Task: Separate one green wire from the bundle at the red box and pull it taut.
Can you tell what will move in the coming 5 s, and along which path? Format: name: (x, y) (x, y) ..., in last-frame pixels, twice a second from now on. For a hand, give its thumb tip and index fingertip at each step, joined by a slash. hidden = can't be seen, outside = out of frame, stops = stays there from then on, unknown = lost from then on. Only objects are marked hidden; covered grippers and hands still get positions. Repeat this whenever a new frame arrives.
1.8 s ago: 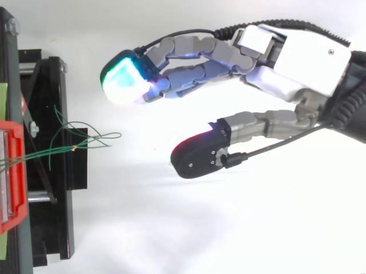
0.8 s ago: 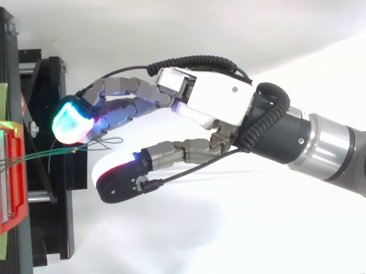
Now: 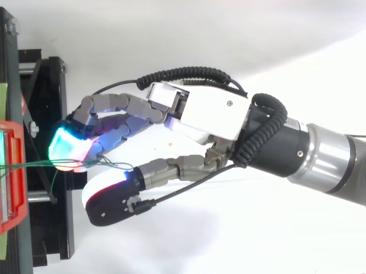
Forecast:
green wire bundle: (66, 163) (68, 164) (69, 166) (67, 172) (68, 176) (76, 179) (83, 179) (84, 177) stops
robot hand: (84, 206)/(61, 168) (85, 204)/(68, 177) (82, 207)/(68, 185) (73, 202)/(63, 194) (75, 202)/(69, 198) (83, 214)/(76, 204) (83, 217)/(78, 206) (80, 210)/(79, 205) (80, 204)/(82, 203) (80, 198)/(86, 201) (82, 201)/(88, 200)

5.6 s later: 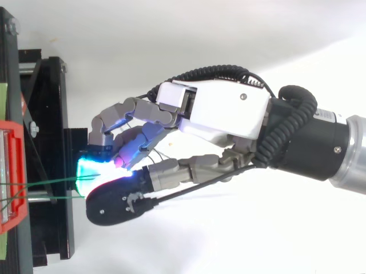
green wire bundle: (87, 176) (91, 176) (96, 175) (96, 174) (95, 174) (94, 172) (92, 169) (90, 166) (89, 163) (89, 159) (90, 157)
robot hand: (86, 206)/(91, 200) (87, 202)/(95, 199) (87, 197)/(99, 198) (92, 197)/(102, 196) (97, 198)/(106, 194) (99, 197)/(106, 190) (96, 193)/(102, 184) (94, 189)/(99, 178) (93, 184)/(98, 173) (93, 178)/(100, 168) (92, 170)/(102, 166)

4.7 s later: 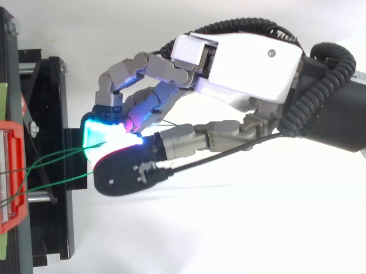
green wire bundle: (89, 158) (91, 157) (92, 162) (94, 164) (94, 163) (94, 163) (94, 162) (94, 164) (92, 168) stops
robot hand: (93, 176)/(101, 166) (92, 170)/(102, 167) (97, 184)/(105, 173) (105, 200)/(108, 175) (96, 184)/(108, 176) (101, 189)/(109, 174) (92, 174)/(109, 173) (96, 183)/(109, 175) (98, 189)/(108, 177) (96, 185)/(106, 177) (92, 176)/(105, 175)

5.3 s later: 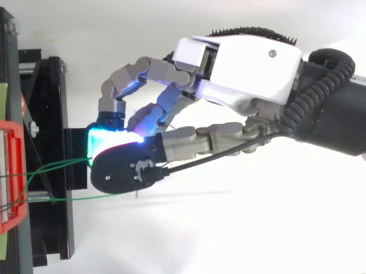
green wire bundle: (93, 169) (98, 164) (96, 167) (96, 169) (99, 173) (97, 173) (99, 174) (104, 176) (109, 178) (108, 179) (104, 179)
robot hand: (90, 171)/(105, 175) (95, 173)/(109, 171) (106, 185)/(112, 167) (106, 187)/(113, 170) (95, 163)/(112, 170) (106, 187)/(113, 170) (109, 192)/(113, 170) (108, 189)/(114, 170) (108, 186)/(115, 170) (107, 186)/(115, 171) (106, 187)/(114, 173)

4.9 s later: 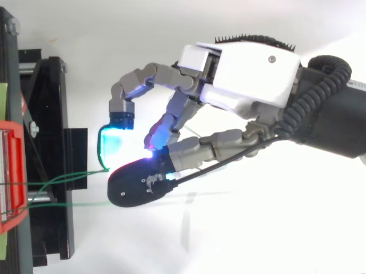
green wire bundle: (106, 180) (95, 178) (85, 176) (84, 174) (85, 172) (86, 170) (85, 169) (84, 168) (83, 165) (84, 162) (83, 161)
robot hand: (106, 187)/(115, 173) (106, 187)/(112, 173) (105, 187)/(109, 173) (103, 184)/(108, 175) (101, 180)/(108, 177) (99, 177)/(108, 179) (97, 175)/(106, 178) (93, 172)/(103, 176) (87, 158)/(101, 167) (102, 141)/(111, 152) (93, 136)/(104, 147)

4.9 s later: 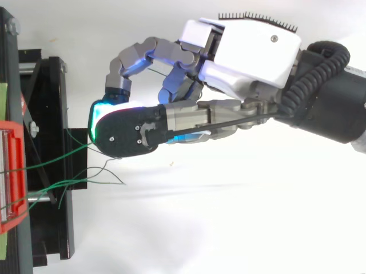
green wire bundle: (83, 160) (83, 163) (83, 163) (84, 164) (85, 166) (86, 166) stops
robot hand: (95, 134)/(105, 146) (87, 146)/(101, 152) (91, 154)/(102, 151) (94, 161)/(104, 152) (95, 162)/(106, 154) (104, 166)/(114, 158) (113, 170)/(121, 163) (119, 172)/(126, 166) stops

